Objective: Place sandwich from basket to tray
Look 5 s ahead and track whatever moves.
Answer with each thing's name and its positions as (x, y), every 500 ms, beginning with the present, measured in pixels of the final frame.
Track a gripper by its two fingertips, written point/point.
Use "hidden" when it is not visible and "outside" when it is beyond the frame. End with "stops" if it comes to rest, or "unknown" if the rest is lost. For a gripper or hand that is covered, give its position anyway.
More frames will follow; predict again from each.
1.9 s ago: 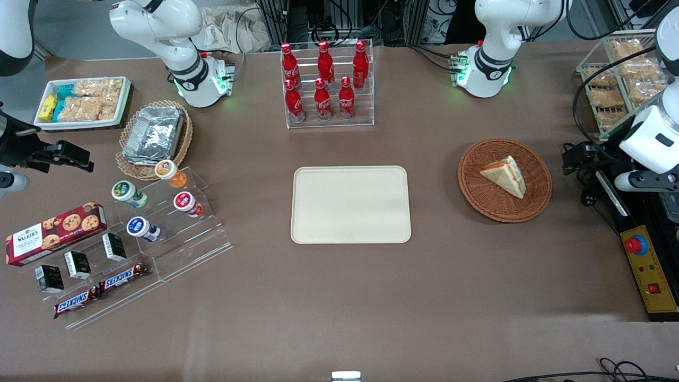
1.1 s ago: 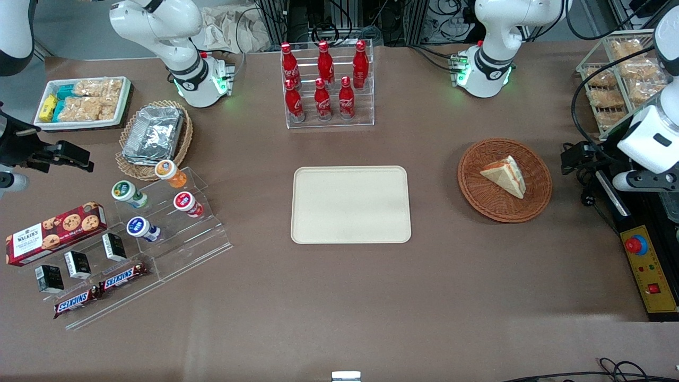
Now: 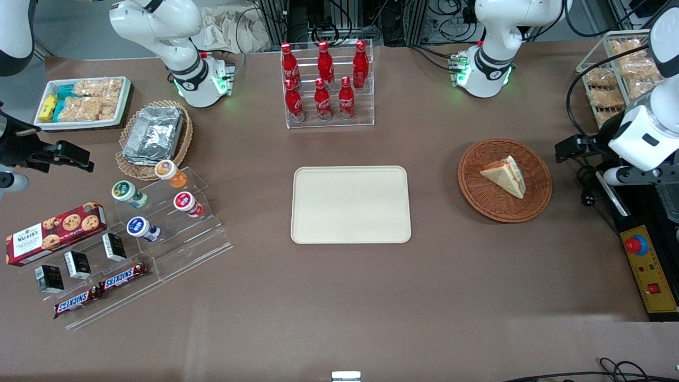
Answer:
triangular sandwich: (505, 176) (505, 176) (505, 176) (505, 176) (505, 176) (505, 176) (505, 178) (515, 177) (542, 170) (565, 166) (509, 177)
gripper: (558, 159)/(599, 157) (537, 157)/(571, 150) (524, 158)/(550, 144) (513, 167)/(530, 148) (509, 178)/(518, 156) (496, 182)/(505, 160) (495, 180)/(502, 165) (498, 177)/(502, 168) (521, 164)/(525, 159) (556, 159)/(561, 155) (499, 168)/(507, 164)

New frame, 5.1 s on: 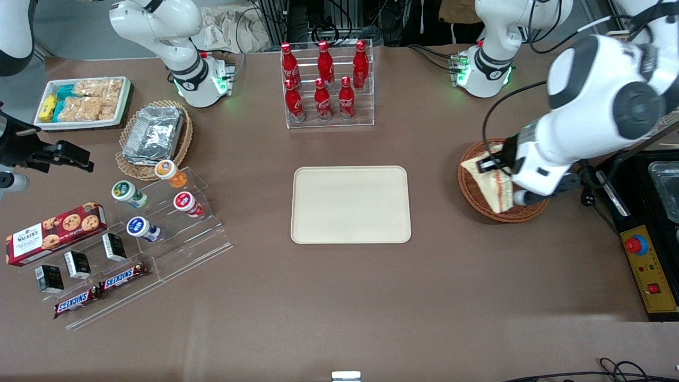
triangular sandwich: (491, 180) (437, 194) hidden hidden hidden hidden (396, 203) stops
gripper: (481, 167)/(489, 164) (429, 178)/(437, 176) (402, 194)/(409, 193) (393, 191)/(399, 191) (392, 190)/(399, 190) (385, 192)/(406, 191) (394, 195)/(424, 192) (452, 193)/(486, 192) (516, 189)/(554, 192) (567, 175)/(611, 176) (575, 172)/(620, 173)

